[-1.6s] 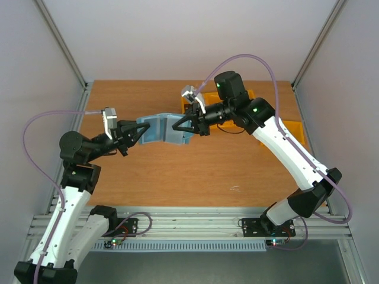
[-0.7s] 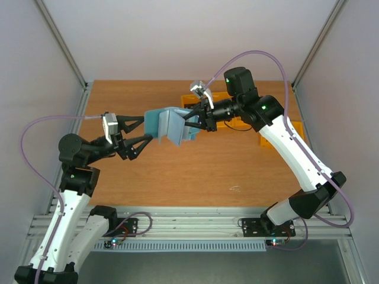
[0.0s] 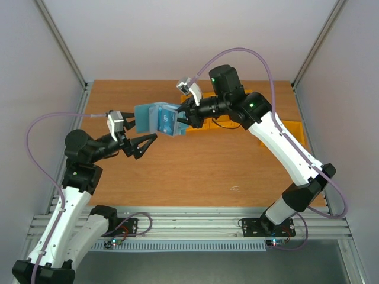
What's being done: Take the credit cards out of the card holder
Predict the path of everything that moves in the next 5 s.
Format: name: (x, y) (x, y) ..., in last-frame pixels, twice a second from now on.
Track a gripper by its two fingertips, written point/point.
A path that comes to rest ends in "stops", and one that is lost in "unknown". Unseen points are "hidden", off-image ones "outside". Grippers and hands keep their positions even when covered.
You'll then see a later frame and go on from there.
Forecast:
teal card holder: (161, 119) (160, 122) (159, 125) (156, 124) (154, 126) (155, 126) (156, 124) (161, 119) (163, 121) (158, 126) (156, 129)
blue credit card: (166, 121) (166, 125) (165, 128) (162, 126) (159, 129) (161, 128) (163, 127) (166, 120) hidden (162, 133) (162, 133)
robot's left gripper: (145, 115)/(156, 136) (143, 113)/(156, 133) (149, 123)/(152, 129) (147, 123)/(147, 124) (143, 125)/(143, 125) (146, 126)/(146, 127) (146, 125)/(146, 125) (123, 109)/(136, 114) (151, 125)/(155, 132) (151, 127)/(155, 131) (154, 130)/(157, 135)
robot's right gripper: (170, 117)/(170, 115) (167, 119)/(168, 117) (167, 125)/(168, 123) (178, 125)/(181, 111) (178, 124)/(182, 109) (175, 133)/(173, 113) (167, 124)/(168, 119) (176, 110)/(177, 109) (173, 115)/(174, 114) (163, 127)/(163, 125) (166, 127)/(166, 125)

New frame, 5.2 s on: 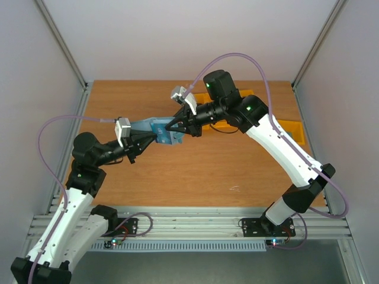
teal card holder: (157, 130) (158, 129) (163, 125) (169, 121) (174, 133) (168, 155) (173, 159) stops
blue credit card: (162, 133) (163, 132) (160, 128) (157, 125) (151, 119) (151, 118) (153, 116) (158, 115) (160, 112) stops
robot's left gripper: (156, 134)/(157, 135) (156, 134)/(156, 135) (154, 132)/(154, 132) (151, 130)/(151, 130) (145, 124)/(145, 124) (146, 123)/(146, 123) (146, 121)/(146, 121) (152, 119)/(152, 119) (154, 117)/(154, 117) stops
robot's right gripper: (166, 128)/(166, 126) (169, 129)/(168, 122) (174, 126)/(174, 124) (187, 121)/(187, 119) (185, 134)/(186, 133) (176, 153)/(180, 152) (190, 130)/(196, 121) (186, 105)/(187, 89) (178, 100)/(177, 93) (170, 105)/(169, 100) (167, 108)/(165, 104)

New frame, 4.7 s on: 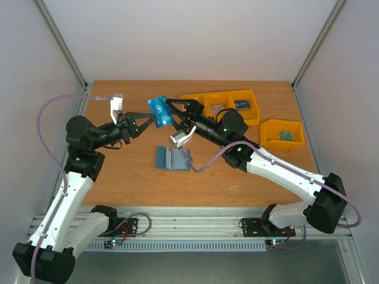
blue credit card: (160, 111) (160, 111) (163, 110) (169, 114) (171, 127) (167, 130) (164, 122) (160, 115) (165, 109) (211, 93) (240, 105)
robot's left gripper: (154, 116)/(154, 116) (156, 115)/(156, 115) (155, 114)/(156, 118) (142, 113)/(150, 130) (153, 128)/(156, 144) (159, 135)/(160, 140) (157, 128)/(157, 128) (155, 124)/(155, 125) (152, 117)/(155, 125) (133, 124)/(152, 128) (116, 150)/(136, 145)
robot's right gripper: (167, 108)/(166, 103) (165, 110)/(164, 107) (163, 110)/(163, 110) (183, 99)/(183, 98) (170, 129)/(169, 128) (168, 135)/(168, 134) (173, 133)/(171, 121) (168, 117)/(168, 108) (168, 111)/(168, 111) (215, 94)/(215, 94) (246, 95)/(246, 95)

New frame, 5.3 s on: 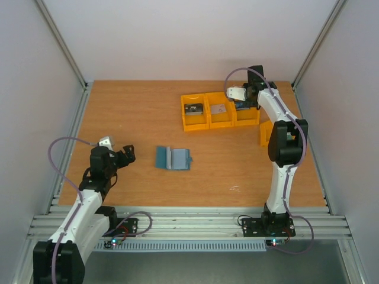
teal card holder: (174, 159) (174, 159) (174, 159) (174, 159) (174, 159) (174, 159) (174, 159) (174, 155) (176, 144) (177, 133) (177, 129)
robot's left gripper: (114, 153)/(132, 146) (115, 157)/(133, 149) (116, 156)/(133, 148) (116, 155)/(133, 147) (116, 154)/(133, 146) (120, 150)/(137, 144) (143, 146)/(158, 147) (161, 154)/(176, 156) (173, 155)/(174, 155) (170, 132)/(170, 133) (165, 121)/(165, 122)
robot's right gripper: (246, 98)/(246, 97) (245, 97)/(245, 97) (243, 101)/(243, 101) (245, 104)/(242, 97) (246, 109)/(241, 92) (249, 90)/(249, 70) (226, 79)/(243, 69) (190, 152)/(202, 144) (190, 159)/(202, 151) (201, 128)/(209, 112) (199, 132)/(204, 114)

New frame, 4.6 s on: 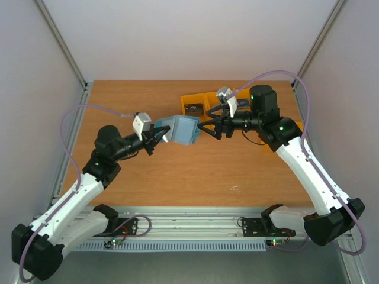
teal card holder: (178, 130) (177, 128) (176, 127) (175, 126) (173, 126) (172, 124) (171, 122) (172, 124) (171, 124) (164, 121) (165, 124)
robot's left gripper: (168, 126)/(169, 127) (165, 121)/(166, 122) (166, 122)/(166, 123) (167, 123)/(167, 124) (167, 123)/(167, 124) (162, 116)/(171, 129) (160, 115)/(174, 136) (162, 119)/(168, 127) (163, 125)/(164, 126) (149, 121)/(150, 122) (157, 125)/(158, 125)
robot's right gripper: (199, 128)/(206, 110) (197, 133)/(202, 115) (197, 126)/(202, 113) (188, 129)/(193, 114) (177, 126)/(178, 120) (177, 122)/(178, 121) (175, 116)/(176, 115) (174, 117)/(175, 116) (179, 119)/(181, 115) (180, 127)/(186, 115) (167, 125)/(175, 114)

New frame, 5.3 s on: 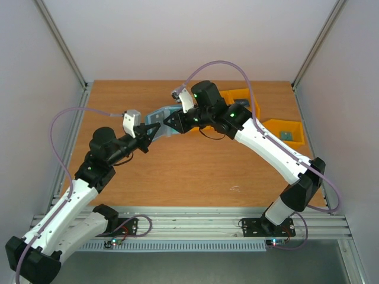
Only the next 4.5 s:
teal card holder: (165, 121) (164, 120) (162, 120) (162, 117) (165, 117) (166, 118) (169, 121) (170, 122) stops
robot's left gripper: (158, 124)/(159, 124) (156, 122)/(157, 122) (148, 121)/(149, 122) (150, 116)/(151, 117) (158, 122)/(159, 123) (160, 122)/(160, 122) (162, 123)/(162, 124) (162, 124)/(162, 124) stops
robot's right gripper: (166, 121)/(168, 119) (183, 117)/(186, 113) (170, 122)/(174, 116) (164, 119)/(166, 116) (165, 119)/(166, 115) (164, 122)/(165, 115) (168, 130)/(167, 119) (184, 117)/(191, 102) (183, 123)/(188, 108) (177, 122)/(177, 121)

